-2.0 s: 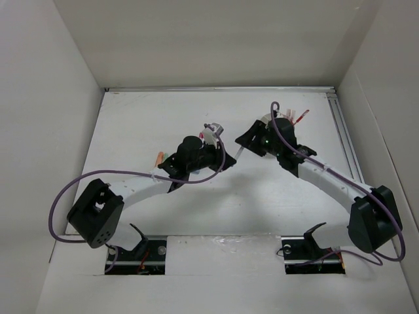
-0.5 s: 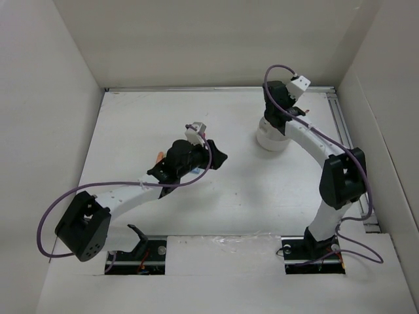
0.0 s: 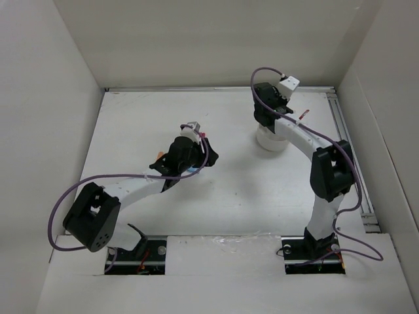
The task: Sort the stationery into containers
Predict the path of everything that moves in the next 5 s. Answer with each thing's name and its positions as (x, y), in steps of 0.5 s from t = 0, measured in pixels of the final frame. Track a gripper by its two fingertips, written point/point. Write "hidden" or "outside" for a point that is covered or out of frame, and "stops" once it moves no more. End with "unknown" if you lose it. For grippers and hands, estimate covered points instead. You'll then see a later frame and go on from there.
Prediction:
white marker with pink cap: (202, 145) (202, 145) (202, 145) (202, 145) (202, 145) (202, 145) (203, 145) (214, 144) (222, 148) (227, 149) (242, 139)
left gripper: (215, 163)/(218, 156) (205, 162)/(210, 155) (198, 160)/(204, 154) (197, 156)/(204, 151) (198, 155)/(205, 150) (198, 154)/(206, 150) (200, 150)/(204, 148) (212, 152)/(215, 148) (221, 153)/(223, 150) (227, 156)/(228, 153) (225, 156)/(227, 153)
right gripper: (259, 120)/(266, 125) (254, 121)/(264, 128) (252, 127)/(263, 135) (258, 140)/(268, 151) (257, 138)/(268, 151) (257, 137)/(268, 152) (248, 138)/(260, 151) (230, 135)/(247, 145) (223, 136)/(235, 142) (224, 137)/(231, 141) (240, 129)/(246, 133)

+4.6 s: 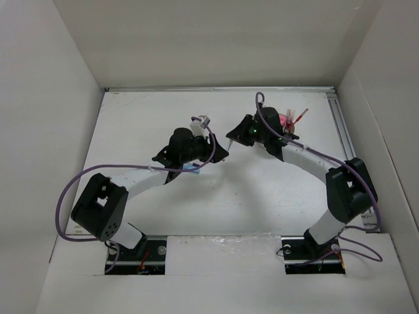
white marker with pink cap: (229, 147) (246, 136) (264, 125) hidden hidden hidden hidden hidden hidden hidden hidden
white marker with magenta cap: hidden hidden hidden hidden hidden (198, 148) (198, 148) (201, 146) (218, 141) (227, 143) (240, 134)
red pen: (297, 122) (297, 122) (297, 122) (297, 122) (297, 127) (297, 133) hidden hidden (297, 133) stops
left gripper: (227, 156)/(229, 154) (224, 156)/(226, 153) (221, 156)/(223, 152) (211, 156)/(215, 149) (204, 157)/(211, 151) (199, 157)/(208, 154) (200, 156)/(209, 152) (202, 154)/(209, 151) (215, 149)/(218, 146) (224, 154)/(226, 150) (227, 154)/(230, 150)
right gripper: (227, 135)/(232, 139) (244, 127)/(250, 131) (262, 119)/(267, 122) (252, 121)/(261, 127) (251, 122)/(260, 129) (253, 123)/(261, 130) (255, 122)/(260, 131) (242, 124)/(252, 133) (223, 132)/(237, 138) (221, 133)/(232, 138) (237, 125)/(243, 129)

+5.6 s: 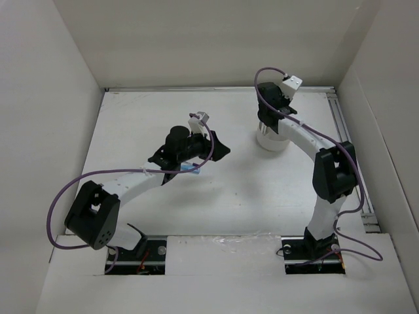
right gripper: (261, 118)/(266, 122) (252, 121)/(261, 128) (255, 112)/(263, 123) (266, 110)/(275, 126) (288, 128)/(303, 150) (294, 130)/(310, 152) (298, 132)/(311, 151) (299, 138)/(308, 152) (296, 142)/(303, 153) (293, 142)/(302, 154) (291, 141)/(302, 154)

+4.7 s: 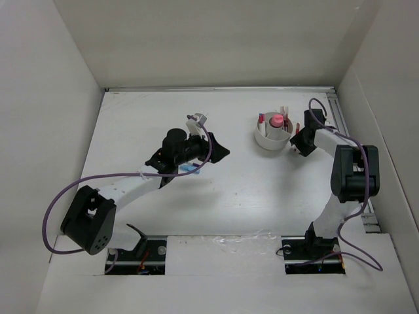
red pen: (297, 137) (295, 137) (296, 136) hidden hidden hidden hidden (246, 122) (226, 134) (222, 137) (218, 141)
right gripper: (290, 141)/(303, 156) (292, 142)/(300, 152) (292, 140)/(298, 149) (291, 142)/(297, 150) (290, 145)/(295, 152) (287, 147)/(296, 157) (266, 144)/(273, 151) (244, 143)/(249, 147) (230, 154)/(233, 158) (228, 155)/(237, 161) (227, 152)/(240, 162)

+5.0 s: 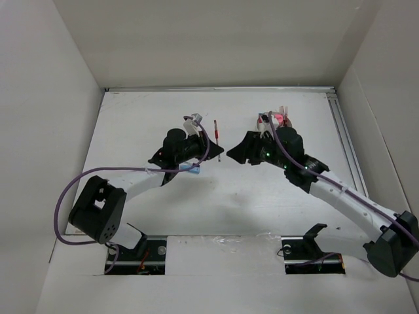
red pen: (217, 141) (220, 143) (221, 144) (247, 123) (296, 111) (287, 121) hidden hidden hidden (292, 120) (292, 120)
left gripper: (223, 152)/(224, 149) (224, 155)/(226, 152) (225, 155)/(227, 152) (232, 156)/(234, 153) (231, 155)/(233, 152) (230, 154)/(232, 151) (230, 154)/(232, 151) (230, 154)/(232, 151) (222, 147)/(207, 135) (195, 137)/(172, 128) (181, 133)/(159, 126)
right gripper: (227, 153)/(240, 163) (222, 138)/(232, 146) (217, 133)/(223, 138) (248, 111)/(252, 118) (300, 107)/(301, 113) (282, 116)/(287, 122) (272, 119)/(279, 124) (270, 117)/(277, 124) (266, 111)/(273, 123) (221, 147)/(229, 152) (180, 148)/(189, 154)

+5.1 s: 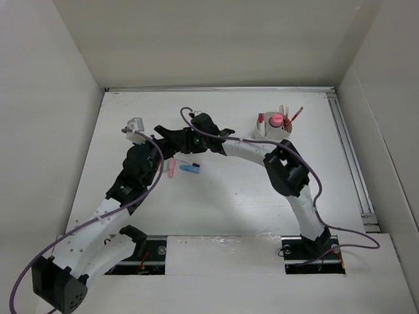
white marker with purple cap: (188, 162) (189, 164) (200, 158) (221, 156) (219, 156) (231, 144) (268, 94) hidden hidden hidden hidden
blue highlighter: (190, 169) (187, 172) (182, 175) stops
left gripper: (179, 133)/(158, 126) (177, 132)/(152, 128) (181, 132)/(152, 129) (193, 135)/(168, 128) (195, 135)/(170, 128) (198, 136)/(173, 127) (207, 146)/(187, 131) (208, 145)/(187, 131) (207, 144)/(186, 131) (202, 142)/(181, 129) (200, 141)/(180, 129)
right gripper: (172, 145)/(181, 152) (182, 161)/(188, 162) (198, 157)/(203, 158) (216, 153)/(223, 156) (216, 147)/(223, 150) (229, 136)/(235, 138) (266, 97)/(271, 99) (261, 116)/(266, 118) (263, 116)/(269, 117) (264, 114)/(271, 116) (262, 113)/(273, 113)

